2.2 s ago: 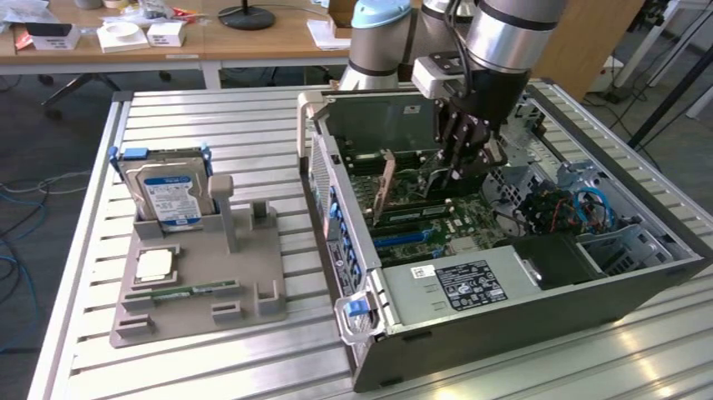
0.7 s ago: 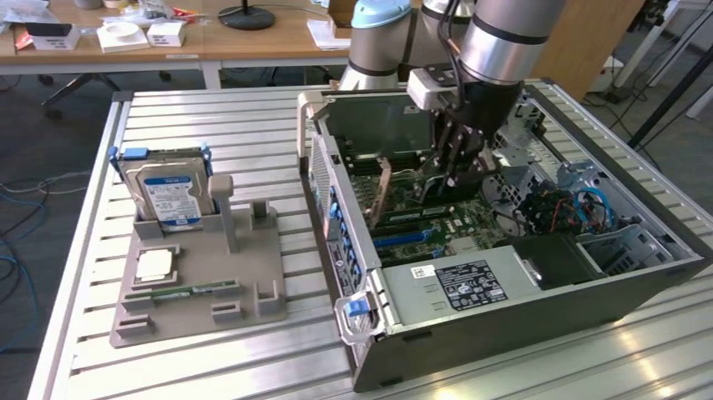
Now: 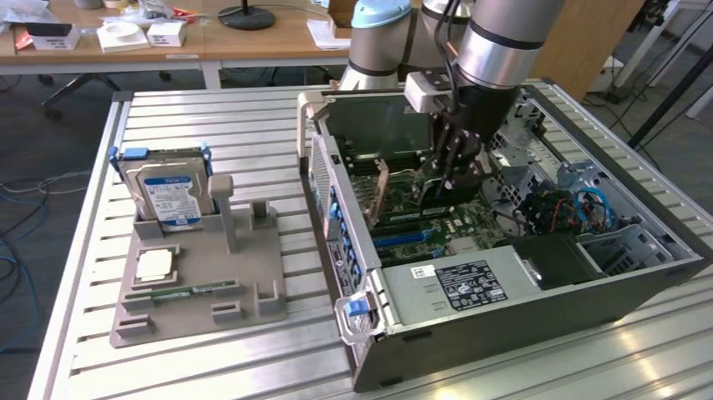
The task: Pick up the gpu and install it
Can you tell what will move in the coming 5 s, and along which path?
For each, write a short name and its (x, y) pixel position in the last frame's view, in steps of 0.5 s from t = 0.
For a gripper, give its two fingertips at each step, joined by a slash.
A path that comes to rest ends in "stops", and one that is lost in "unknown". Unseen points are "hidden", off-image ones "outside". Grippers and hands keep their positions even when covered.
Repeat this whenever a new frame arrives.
graphics card with metal bracket: (424, 191) (424, 192) (423, 193) (422, 196) (421, 198) (420, 200) (419, 203) (417, 205) (416, 207) stops
gripper: (436, 186)/(441, 194) (435, 187)/(440, 195) (434, 189)/(439, 197) (434, 191)/(438, 199) (434, 193)/(438, 201) (432, 196)/(436, 204) (429, 199)/(434, 208) (429, 200)/(433, 209) (427, 204)/(432, 212) stops

